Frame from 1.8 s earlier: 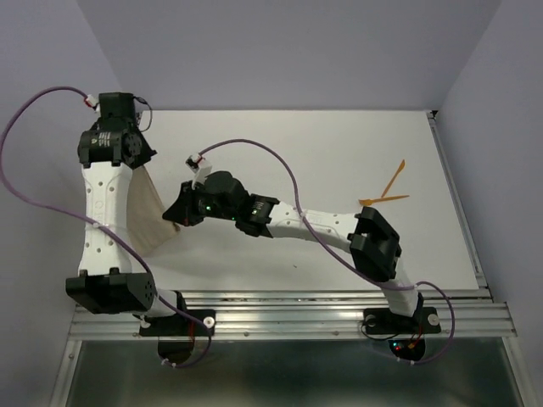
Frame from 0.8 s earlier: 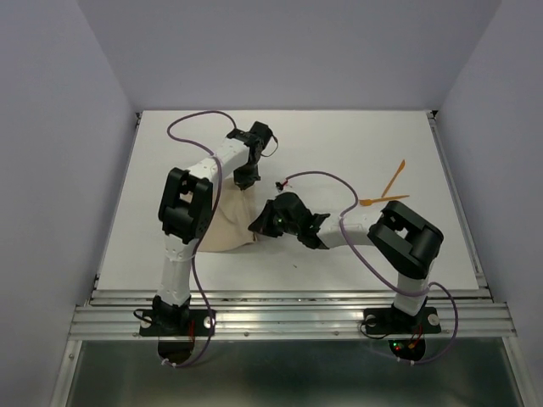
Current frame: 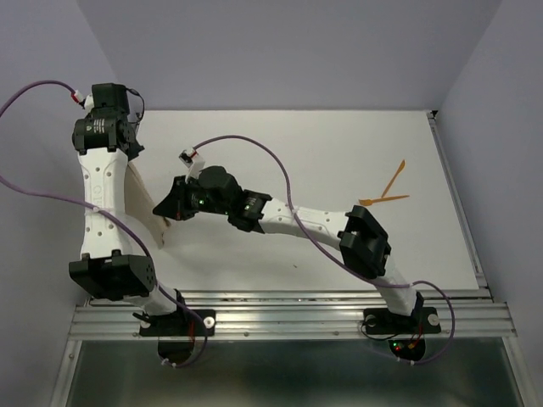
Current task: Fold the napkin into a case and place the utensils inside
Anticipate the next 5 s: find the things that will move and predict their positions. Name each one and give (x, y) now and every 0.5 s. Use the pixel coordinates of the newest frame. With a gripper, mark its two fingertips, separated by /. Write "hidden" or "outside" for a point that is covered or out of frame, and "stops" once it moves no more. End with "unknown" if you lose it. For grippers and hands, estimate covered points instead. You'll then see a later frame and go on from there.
beige cloth napkin: (136, 208) (193, 208) (212, 214) (227, 214) (252, 184) (255, 178) (258, 179) (260, 180) (265, 183) (274, 186) (279, 186)
robot's left gripper: (124, 158)/(124, 158) (200, 164)/(200, 164) (247, 181)/(247, 181) (258, 186)/(258, 186) (262, 142)/(262, 142) (271, 139)/(271, 139) (278, 147)/(278, 147) (281, 153)/(281, 153) (291, 165)/(291, 165) (310, 169)/(311, 169) (311, 171)/(324, 173)
robot's right gripper: (154, 216)/(154, 216) (212, 214)/(212, 214) (245, 226)/(245, 226) (257, 231)/(257, 231) (271, 247)/(277, 249) (302, 222)/(302, 222) (312, 189)/(312, 189) (297, 193)/(297, 193) (301, 212)/(301, 212) (328, 215)/(328, 215) (328, 211)/(330, 212)

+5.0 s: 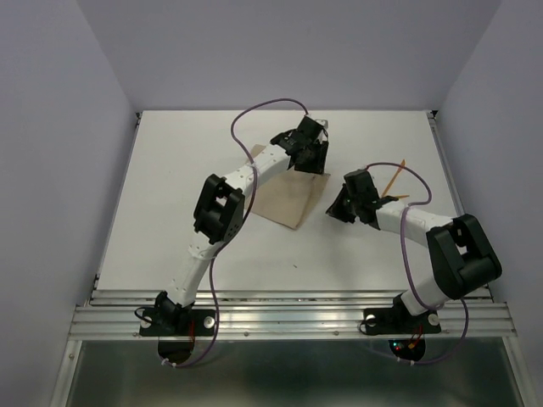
robot's left gripper: (311, 171)/(324, 173) (295, 156)/(306, 157) (300, 160)/(315, 162) (306, 174)/(318, 177) (311, 173)/(321, 176) (317, 176)/(317, 176) (310, 174)/(318, 176) (313, 176)/(322, 180) (314, 180)/(315, 180) stops
robot's right gripper: (328, 211)/(330, 212) (318, 178)/(324, 182) (328, 179)/(333, 183) (326, 185)/(328, 186) (326, 186)/(327, 186) stops

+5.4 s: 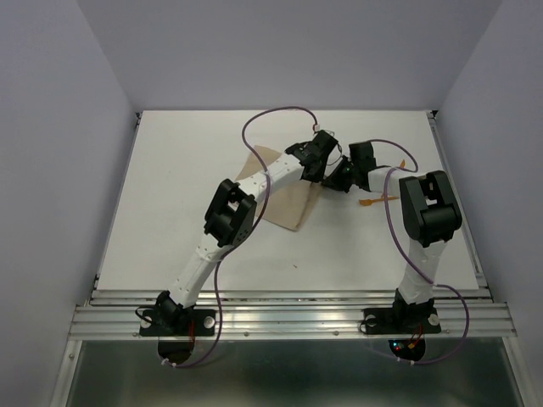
robot's left gripper: (314, 179)/(314, 179) (318, 179)/(318, 179) (323, 181)/(323, 181) (325, 190)/(325, 190) (320, 188)/(329, 189) (309, 194)/(315, 195) (302, 223)/(302, 223) (302, 226)/(302, 226) (304, 227)/(304, 227) (309, 236)/(309, 236) (265, 184)/(265, 184)
robot's right gripper: (324, 183)/(324, 183) (324, 183)/(324, 183) (325, 183)/(325, 183) (330, 187)/(331, 188) (333, 185)/(338, 191) (327, 183)/(332, 189) (323, 177)/(331, 188) (326, 186)/(326, 186) (324, 184)/(324, 184) (321, 174)/(328, 181) (327, 174)/(327, 174)

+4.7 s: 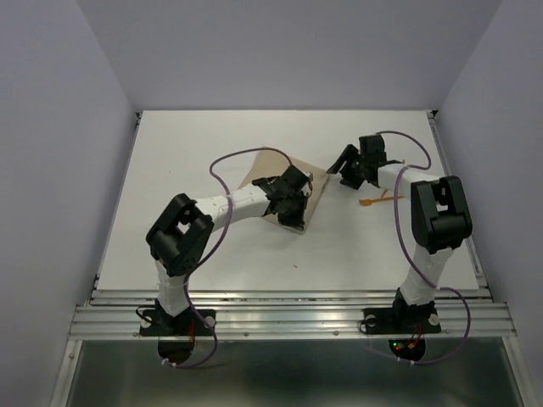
beige cloth napkin: (283, 189) (282, 194) (281, 199) (280, 204) stops
robot's left gripper: (302, 228)/(302, 228) (254, 187)/(254, 187) (247, 194)/(247, 194) (252, 229)/(252, 229) (237, 175)/(237, 175) (243, 174)/(243, 174) (244, 173)/(244, 173) (231, 161)/(231, 161) (228, 185)/(242, 179) (234, 184)/(244, 179) (245, 182)/(245, 182)
robot's right gripper: (327, 172)/(339, 181) (307, 187)/(307, 187) (296, 220)/(296, 220) (313, 222)/(313, 222) (275, 168)/(275, 168) (257, 174)/(257, 174) stops

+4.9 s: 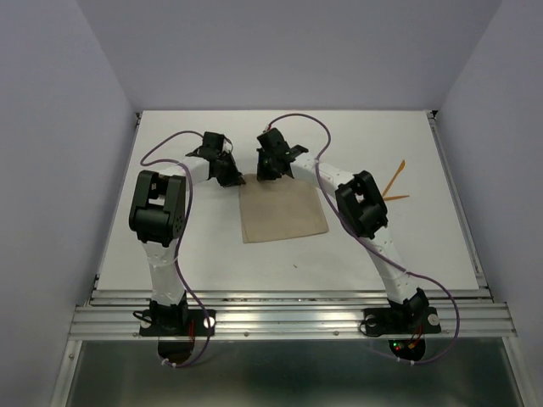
robot's left gripper: (244, 182)/(244, 182) (257, 178)/(257, 178) (259, 177)/(259, 177) (249, 176)/(258, 172) (235, 171)/(241, 168) (233, 179)/(240, 176) (236, 180)/(241, 177) (237, 180)/(242, 177) (237, 182)/(242, 179) (239, 184)/(244, 181) (241, 185)/(245, 183)
robot's right gripper: (259, 178)/(259, 178) (259, 178)/(259, 178) (260, 179)/(260, 179) (266, 179)/(266, 179) (279, 178)/(280, 178) (307, 169)/(315, 170) (305, 170)/(315, 171) (302, 171)/(313, 170) (309, 171)/(309, 171) (310, 172)/(310, 172) (311, 176)/(311, 176)

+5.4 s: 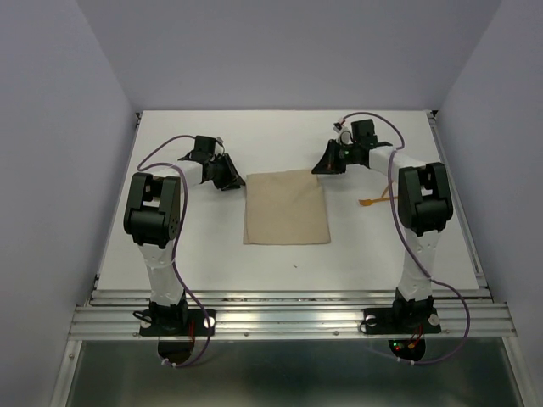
robot's right gripper: (312, 172)/(312, 172) (316, 173)/(316, 173) (323, 173)/(333, 176) (321, 182)/(322, 183) (315, 179)/(315, 179) (318, 180)/(318, 180) (321, 182)/(332, 186) (314, 188)/(324, 190) (321, 188)/(321, 188) (318, 172)/(330, 173) (311, 178)/(323, 178)

